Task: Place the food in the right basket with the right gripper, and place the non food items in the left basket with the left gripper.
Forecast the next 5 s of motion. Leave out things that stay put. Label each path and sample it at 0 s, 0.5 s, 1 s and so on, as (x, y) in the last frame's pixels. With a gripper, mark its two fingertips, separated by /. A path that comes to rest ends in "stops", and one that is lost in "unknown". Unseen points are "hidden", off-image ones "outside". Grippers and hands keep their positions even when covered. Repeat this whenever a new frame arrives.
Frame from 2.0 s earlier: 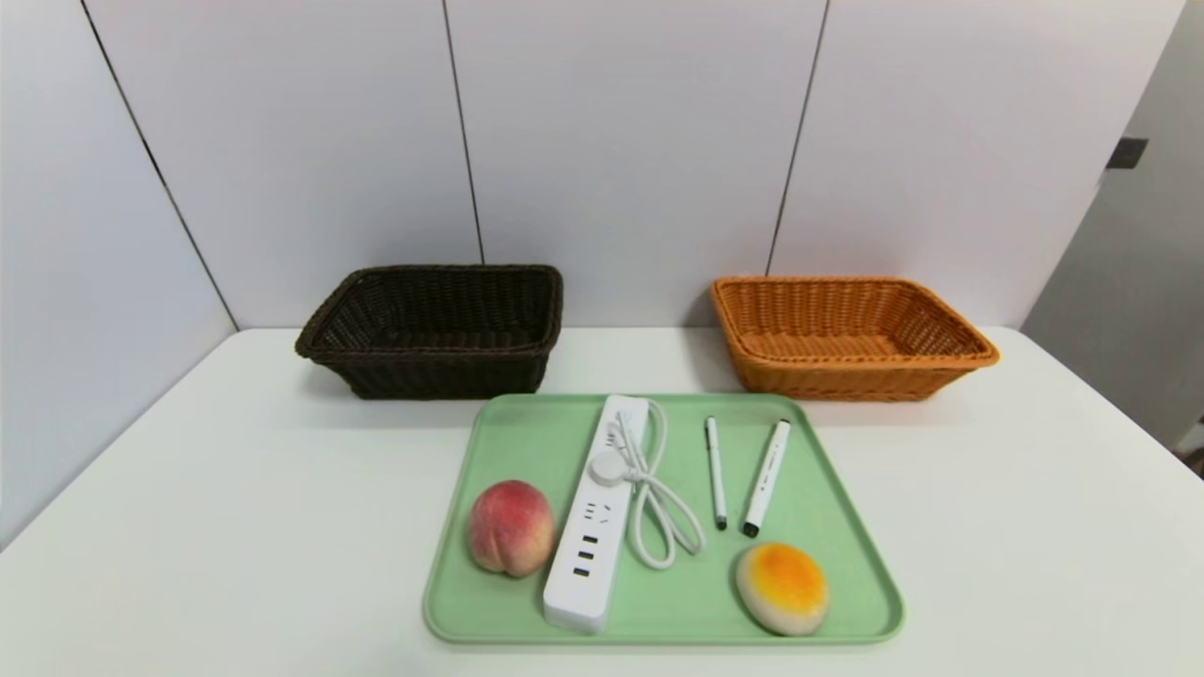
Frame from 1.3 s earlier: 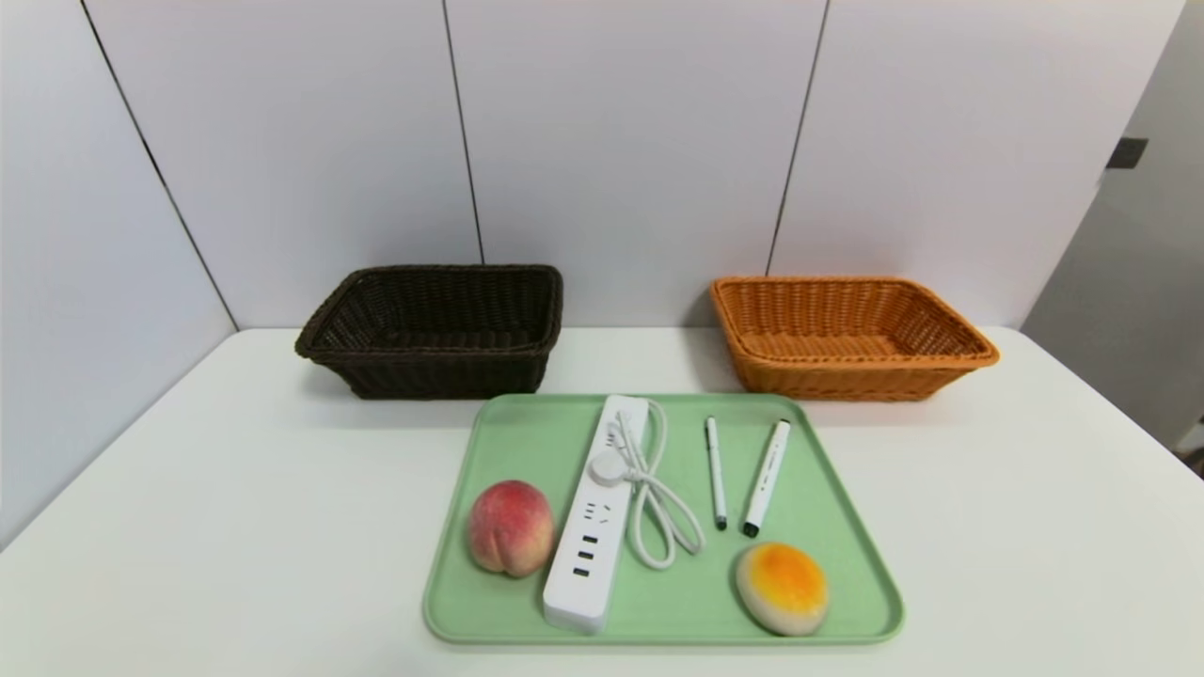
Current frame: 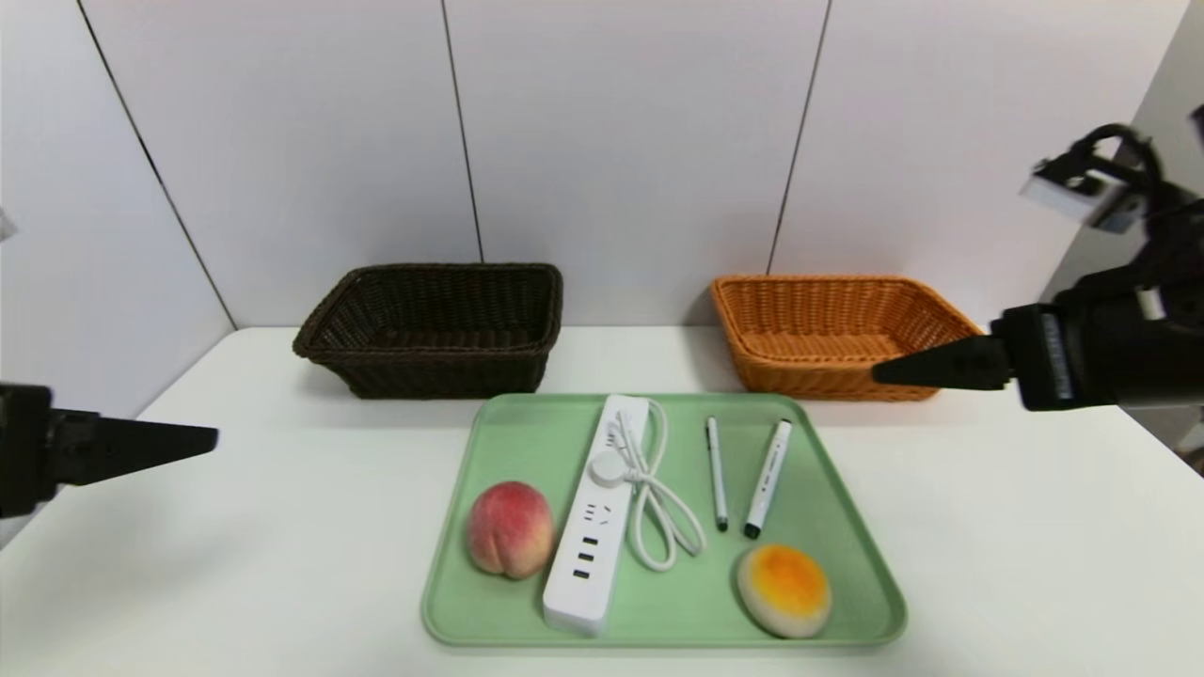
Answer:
round bun with orange top: (781, 589) (781, 589) (781, 589) (782, 589) (789, 593) (790, 546) (775, 391) (769, 270) (806, 286) (808, 314) (792, 314)
robot's left gripper: (90, 423)/(210, 433) (278, 384)/(380, 386) (313, 409)/(416, 407) (316, 409)/(419, 408) (313, 409)/(417, 408) (310, 410)/(414, 409) (298, 411)/(404, 409) (300, 403)/(406, 401) (319, 354)/(422, 335) stops
robot's right gripper: (878, 382)/(968, 374) (776, 481)/(876, 460) (750, 555)/(856, 521) (738, 587)/(841, 550) (758, 601)/(823, 577) (790, 595)/(793, 594) (754, 446)/(757, 446) (781, 232)/(783, 233) (820, 273)/(822, 274) (816, 309)/(818, 309) (796, 309)/(836, 321)

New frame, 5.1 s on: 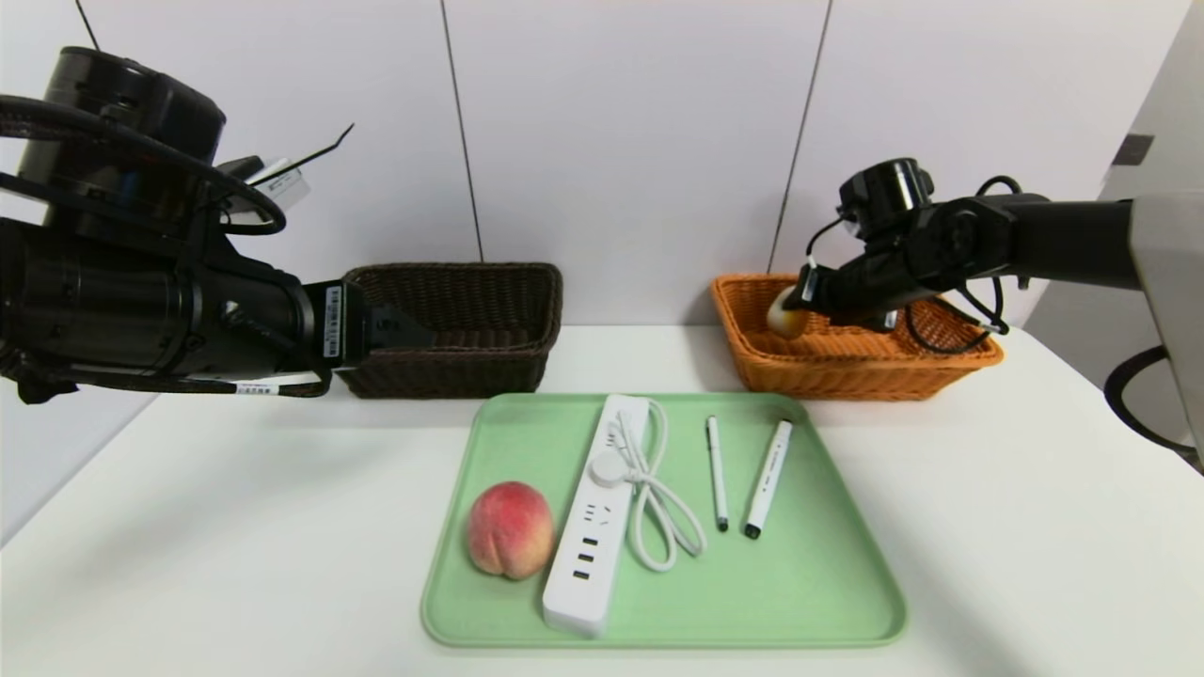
robot's left gripper: (319, 351)/(423, 339) (314, 346)/(418, 337) (294, 352)/(403, 340) (275, 374)/(387, 359) (252, 385)/(368, 370) (233, 391)/(351, 374) (223, 395)/(341, 378) (218, 406)/(337, 391) stops
robot's right gripper: (794, 306)/(838, 319) (793, 293)/(854, 311) (793, 289)/(873, 311) (807, 373)/(920, 406) (771, 415)/(882, 459) (756, 458)/(864, 501) (752, 465)/(856, 510) (742, 464)/(841, 513) (743, 465)/(840, 514) (763, 476)/(819, 505) (776, 486)/(784, 490)

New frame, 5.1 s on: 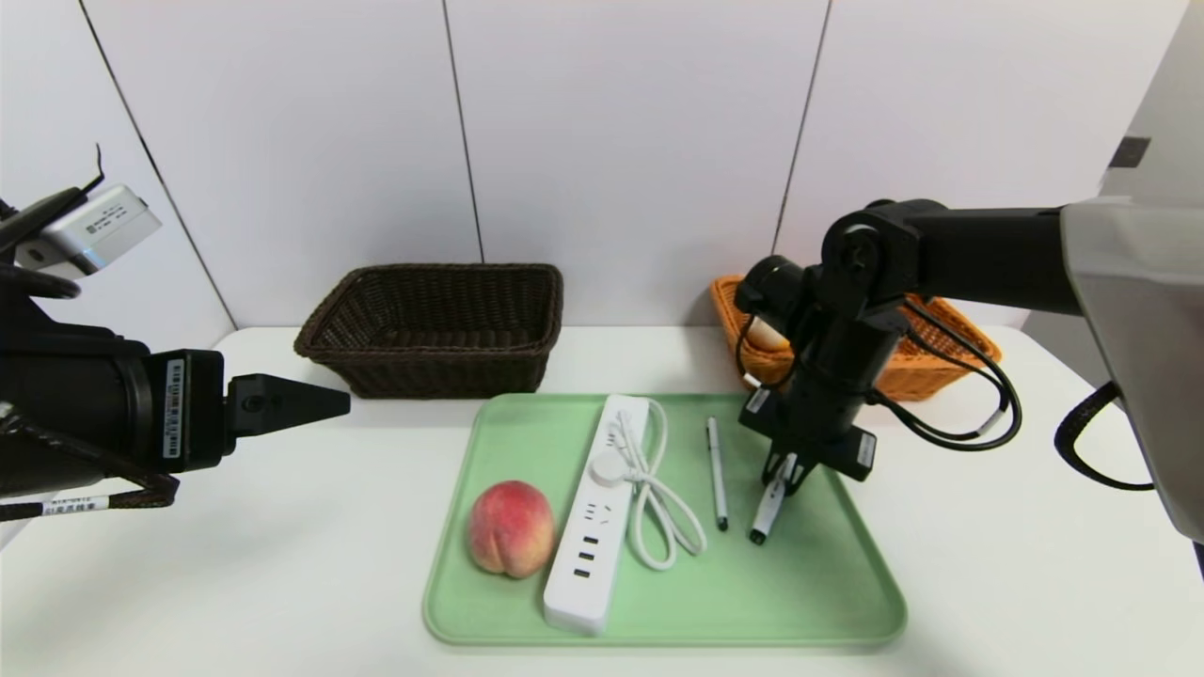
thick white marker: (775, 487) (749, 468) (677, 303) (597, 204) (527, 195) (517, 241) (523, 285) (531, 326) stops
robot's left gripper: (220, 415)/(338, 401) (218, 414)/(337, 399) (222, 413)/(341, 397) (229, 392)/(346, 375) (220, 372)/(338, 353) (201, 384)/(323, 366) (191, 400)/(315, 385) (187, 399)/(311, 386) (176, 383)/(302, 394) (199, 354)/(327, 340) (258, 456)/(394, 456)
robot's right gripper: (775, 486)/(783, 490) (752, 466)/(761, 470) (677, 301)/(685, 303) (576, 159)/(584, 161) (518, 195)/(525, 196) (511, 258)/(517, 257) (514, 275)/(521, 275) (499, 274)/(543, 271) (499, 200)/(571, 202) (634, 169)/(730, 178) (822, 343)/(951, 366)

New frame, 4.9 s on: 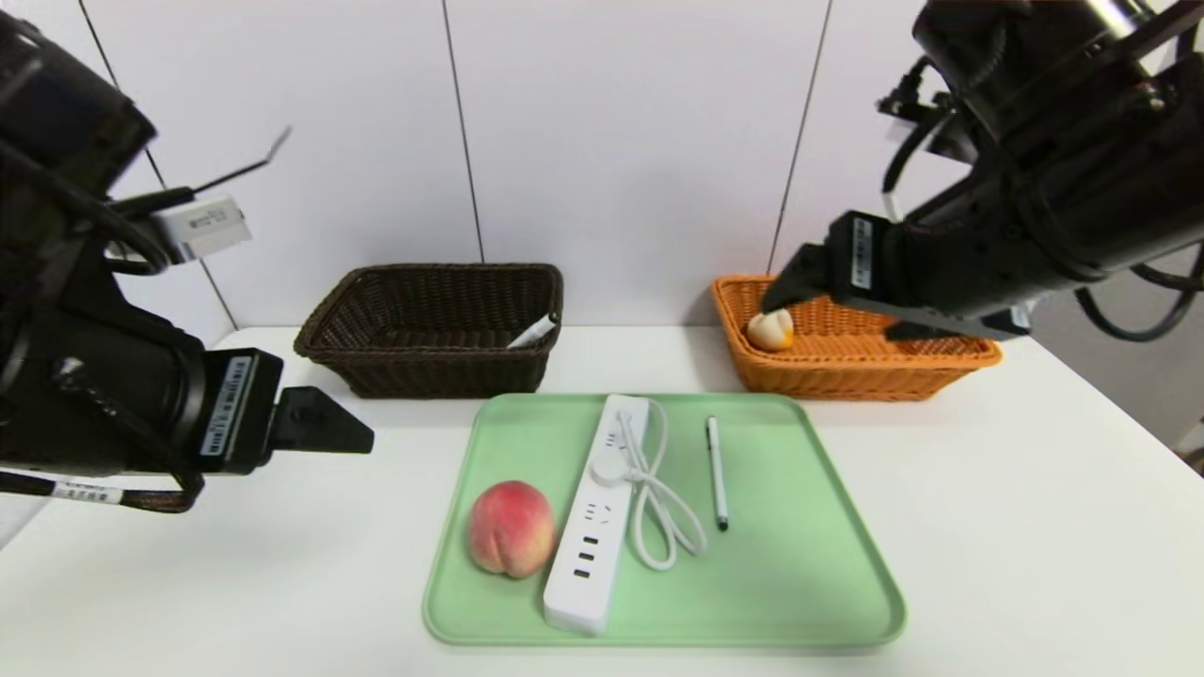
pink peach: (510, 528) (510, 528) (510, 528) (510, 528) (510, 528) (510, 528) (513, 531) (528, 448) (478, 322) (410, 230) (407, 267)
robot's left gripper: (224, 443)/(362, 437) (344, 461)/(472, 463) (416, 475)/(532, 475) (437, 498)/(548, 498) (445, 511)/(553, 513) (459, 530)/(568, 529) (482, 535)/(552, 535) (496, 482)/(566, 476) (420, 279)/(488, 254) (379, 237)/(434, 217) (370, 297)/(416, 282)
robot's right gripper: (777, 306)/(896, 329) (931, 388)/(1078, 419) (967, 411)/(1120, 445) (964, 413)/(1117, 447) (960, 416)/(1112, 450) (957, 411)/(1109, 444) (957, 410)/(1109, 444) (960, 417)/(1113, 452) (963, 419)/(1116, 454) (966, 417)/(1120, 453) (988, 401)/(1143, 443)

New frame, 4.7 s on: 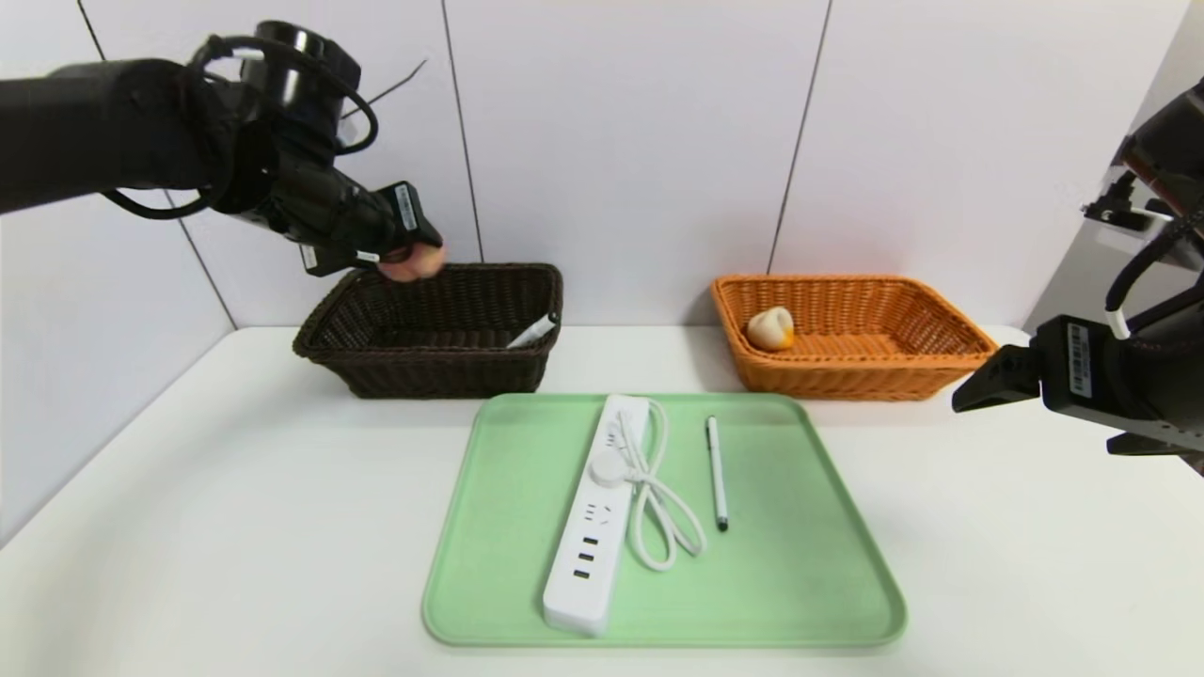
pink peach: (410, 252) (406, 275) (402, 299) (399, 314) (431, 318) (449, 321) hidden hidden hidden hidden hidden
robot's left gripper: (382, 260)/(433, 241) (367, 310)/(411, 296) (372, 319)/(415, 306) (373, 321)/(417, 308) (366, 322)/(423, 305) (359, 283)/(428, 261) (440, 266)/(536, 244) (565, 374)/(695, 320) (642, 472)/(778, 417) (653, 510)/(773, 466) (662, 517)/(771, 477)
robot's right gripper: (972, 411)/(1127, 448) (996, 405)/(1151, 449) (997, 409)/(1152, 452) (997, 409)/(1151, 453) (1000, 412)/(1155, 457) (1007, 425)/(1163, 469) (1012, 447)/(1166, 497) (1007, 450)/(1159, 503) (982, 436)/(1124, 496) stops

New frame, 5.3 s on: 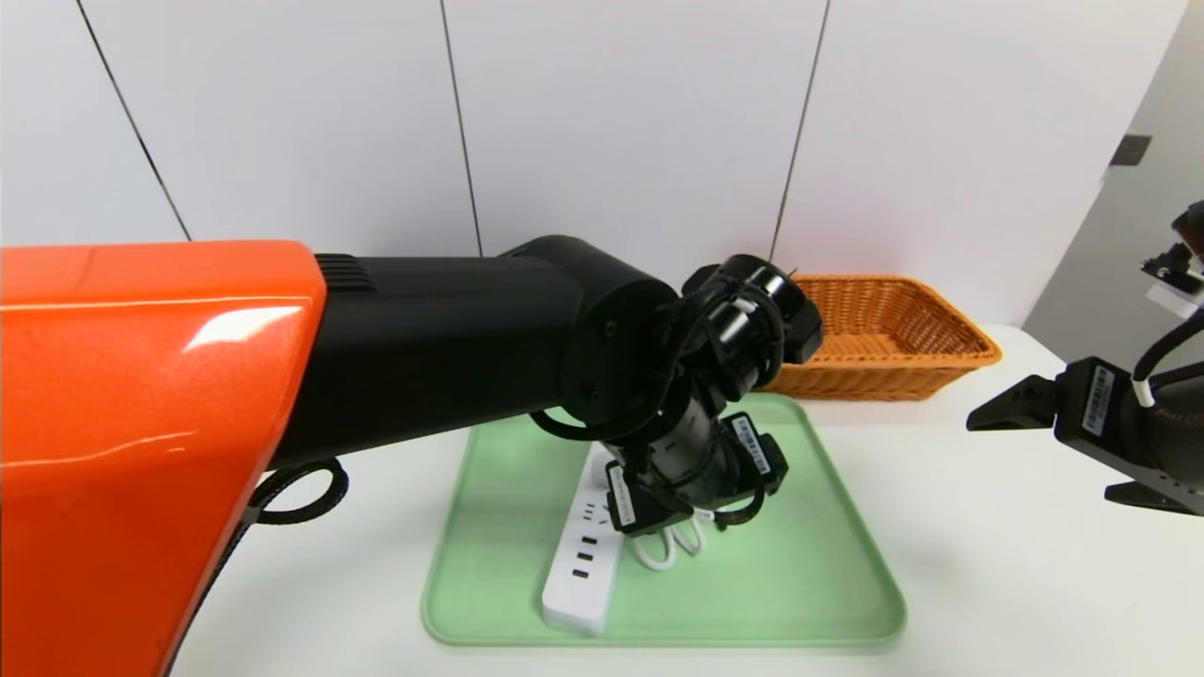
white power strip with cord: (611, 510) (611, 510) (611, 510) (609, 510) (608, 507) (608, 506) (609, 504) (619, 502) (625, 498) (621, 494) (625, 481)
robot's left gripper: (658, 522)/(765, 484) (656, 523)/(758, 487) (656, 527)/(755, 493) (656, 529)/(755, 497) (655, 522)/(752, 493) (653, 522)/(750, 495) (652, 522)/(748, 498) (668, 523)/(723, 509) (689, 522)/(693, 521) (677, 519)/(681, 518) (679, 491)/(684, 490)
robot's right gripper: (987, 431)/(1126, 496) (1004, 436)/(1145, 503) (1009, 439)/(1150, 506) (1010, 438)/(1151, 505) (1012, 444)/(1153, 511) (1012, 445)/(1153, 512) (1014, 449)/(1156, 517) (1015, 452)/(1157, 519) (1017, 455)/(1159, 523) stops

